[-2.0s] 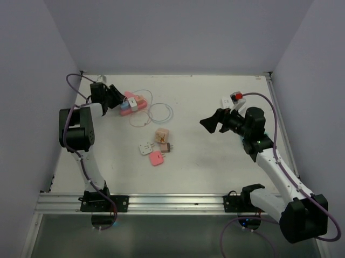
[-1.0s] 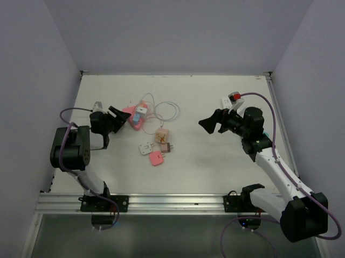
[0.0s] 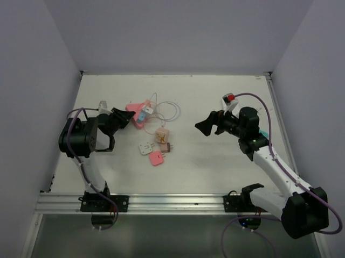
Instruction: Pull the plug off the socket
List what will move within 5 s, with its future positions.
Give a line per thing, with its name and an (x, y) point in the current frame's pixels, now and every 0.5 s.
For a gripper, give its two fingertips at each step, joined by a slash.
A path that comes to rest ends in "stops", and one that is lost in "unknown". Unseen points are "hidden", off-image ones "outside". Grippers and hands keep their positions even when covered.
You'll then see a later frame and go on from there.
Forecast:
pink triangular power socket: (138, 114) (136, 113) (135, 111) (136, 113) (136, 113) (138, 114) (123, 114) (134, 113) (138, 116) (141, 114) (142, 116)
blue charger plug: (142, 116) (141, 118) (141, 119) (141, 122) (141, 123) (144, 125) (164, 127) (182, 142) (186, 152) stops
white charger plug: (148, 111) (147, 112) (146, 110) (147, 114) (146, 114) (149, 116) (133, 116) (147, 116) (151, 120) (153, 118) (155, 120)
orange charger plug: (147, 104) (147, 105) (145, 104) (147, 106) (147, 106) (150, 107) (131, 108) (147, 108) (152, 112) (155, 110) (157, 112)
robot's left gripper: (132, 114)/(134, 112) (126, 108)/(129, 107) (127, 110)/(131, 109) (129, 113)/(134, 112) (129, 112)/(134, 112) (129, 113)/(134, 113) (115, 114)/(121, 113) (129, 110)/(135, 110) (134, 114)/(139, 114) (136, 111)/(142, 111) (139, 113)/(144, 113)
robot's right gripper: (196, 125)/(208, 120) (177, 126)/(189, 123) (145, 122)/(157, 124) (139, 116)/(149, 120) (141, 119)/(148, 123) (144, 121)/(147, 124) (164, 123)/(168, 125) (181, 138)/(185, 140) (183, 136)/(196, 138) (159, 136)/(170, 127) (154, 129)/(164, 120)

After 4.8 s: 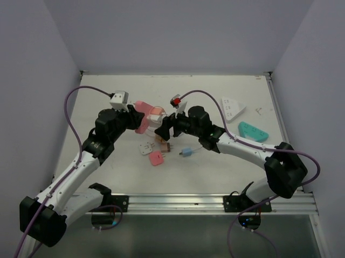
pink triangular power socket: (142, 116) (143, 116) (132, 115) (131, 114) (136, 113) (139, 113) (142, 113) (142, 114) (132, 113) (126, 113) (124, 115)
white charger plug: (155, 120) (156, 121) (163, 127) (170, 139) (182, 141) (182, 141) (182, 140) (182, 140) (182, 140) (182, 140) (184, 137)
orange charger plug: (156, 111) (157, 113) (144, 111) (145, 110) (150, 110) (154, 110) (156, 111) (156, 112) (164, 113) (173, 125) (176, 138)
robot's left gripper: (138, 112)/(143, 113) (139, 112)/(144, 113) (132, 111)/(138, 112) (126, 111)/(131, 111) (131, 110)/(137, 111) (134, 110)/(139, 111) (137, 109)/(142, 111) (136, 110)/(141, 112) (129, 109)/(135, 110) (118, 111)/(123, 110) (117, 113)/(122, 111)
robot's right gripper: (155, 131)/(166, 122) (157, 126)/(160, 123) (164, 131)/(168, 127) (170, 141)/(174, 137) (177, 142)/(187, 141) (173, 119)/(185, 121) (158, 107)/(167, 114) (157, 109)/(160, 111) (165, 112)/(167, 115) (176, 119)/(179, 121) (174, 131)/(185, 133)

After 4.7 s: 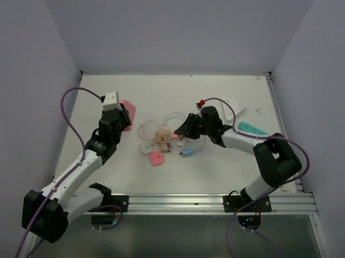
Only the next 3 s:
pink triangular power socket: (126, 114) (123, 115) (123, 116) (124, 122) stops
white charger plug: (182, 140) (186, 135) stops
robot's left gripper: (120, 111)/(126, 110) (117, 114)/(121, 112) (117, 114)/(121, 112) (112, 123)/(124, 115) (92, 107)/(109, 97) (66, 110)/(90, 103) (58, 128)/(81, 117)
robot's right gripper: (176, 132)/(179, 133) (179, 128)/(193, 128) (197, 130)/(213, 124) (204, 133)/(221, 128) (226, 121)/(248, 118) (254, 124)/(279, 125) (256, 126)/(281, 128)

